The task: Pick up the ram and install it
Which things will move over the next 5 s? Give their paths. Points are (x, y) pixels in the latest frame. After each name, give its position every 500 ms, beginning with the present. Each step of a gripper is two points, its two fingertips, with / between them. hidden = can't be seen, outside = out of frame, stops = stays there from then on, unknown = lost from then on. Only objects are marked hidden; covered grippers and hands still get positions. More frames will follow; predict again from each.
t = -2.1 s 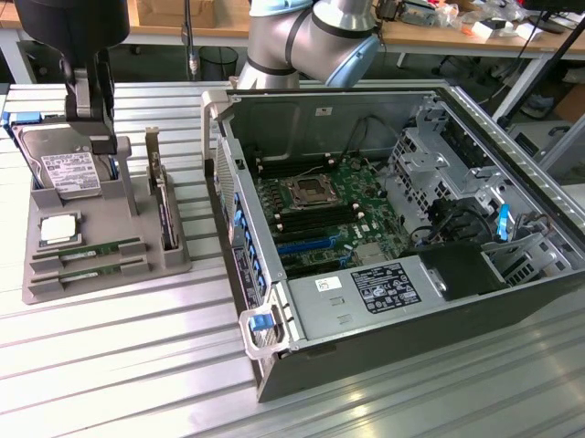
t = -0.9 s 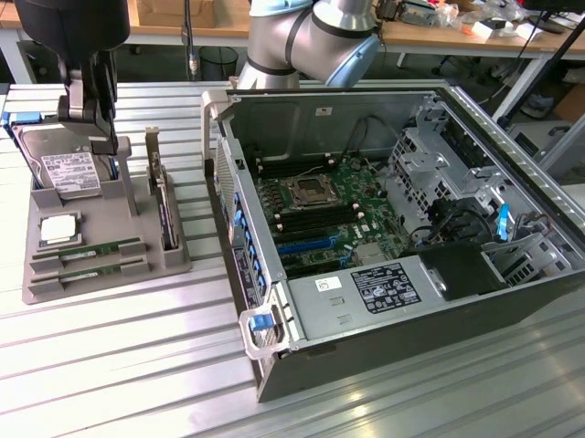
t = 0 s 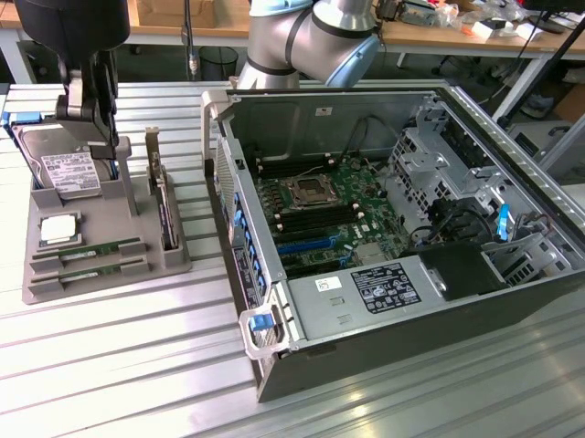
gripper: (107, 146)/(106, 153) (108, 141)/(105, 158) (108, 142)/(105, 159) (109, 145)/(106, 162) (110, 148)/(107, 165) (110, 150)/(107, 167) (111, 153)/(108, 170) (112, 155)/(109, 172) (112, 157)/(109, 174) (113, 159)/(110, 176) (114, 162)/(111, 179)

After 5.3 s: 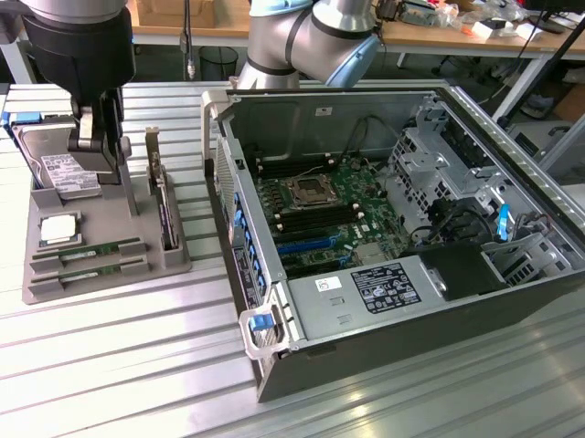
gripper: (114, 164)/(111, 180) (115, 166)/(112, 183) (115, 168)/(113, 185) (116, 170)/(113, 187) (117, 173)/(114, 190) (117, 175)/(115, 192) (118, 178)/(115, 195) (119, 181)/(116, 197) (119, 182)/(117, 199) (120, 185)/(118, 202) (121, 188)/(118, 205)

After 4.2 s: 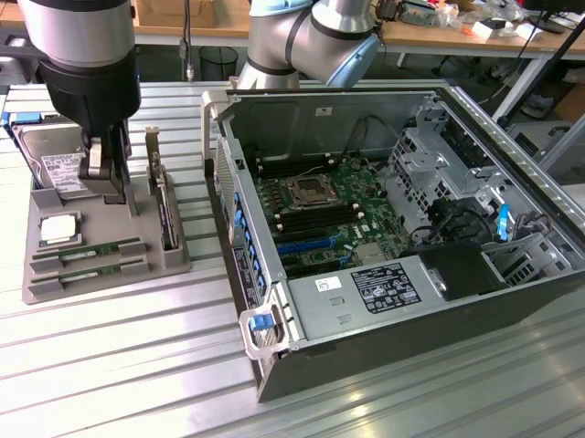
gripper: (119, 183)/(117, 200) (120, 186)/(118, 203) (121, 189)/(119, 206) (122, 192)/(119, 208) (122, 194)/(120, 210) (123, 197)/(121, 213) (124, 199)/(121, 215) (124, 201)/(122, 217) (125, 204)/(123, 220) (126, 206)/(124, 223) (126, 209)/(124, 225)

